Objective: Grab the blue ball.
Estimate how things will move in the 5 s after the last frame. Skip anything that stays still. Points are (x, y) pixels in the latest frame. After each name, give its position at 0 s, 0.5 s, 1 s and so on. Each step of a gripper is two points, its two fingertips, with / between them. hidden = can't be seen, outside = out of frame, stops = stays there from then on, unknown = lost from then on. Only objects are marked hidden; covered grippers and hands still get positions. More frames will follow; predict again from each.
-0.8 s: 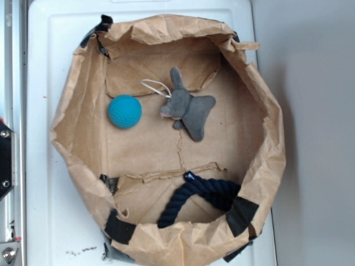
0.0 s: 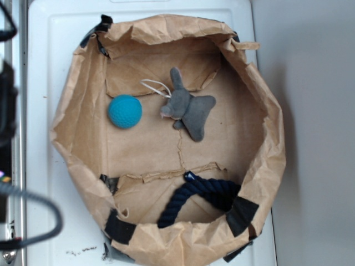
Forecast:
blue ball: (124, 111) (124, 111) (124, 111) (124, 111) (124, 111) (124, 111) (124, 111) (125, 111) hidden (161, 133) (157, 127)
black robot gripper: outside outside outside (138, 136)/(125, 73) (158, 153)/(154, 87) (143, 151)/(142, 85) (109, 140)/(109, 78) (102, 144)/(104, 86) (116, 145)/(112, 84) (128, 144)/(128, 81) (131, 146)/(136, 80)

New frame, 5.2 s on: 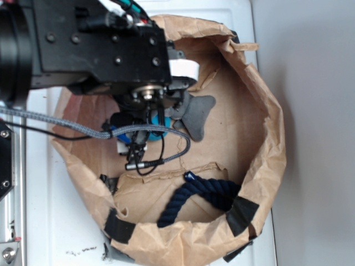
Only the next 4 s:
blue ball: (154, 124) hidden (154, 124) hidden hidden hidden hidden hidden (112, 117)
black robot gripper: (132, 147)/(139, 80) (154, 147)/(133, 97) (172, 154)/(147, 105) (179, 156)/(159, 103) (177, 155)/(169, 96) (166, 146)/(160, 92) (160, 137)/(154, 94) (144, 141)/(141, 86) (128, 144)/(128, 78)

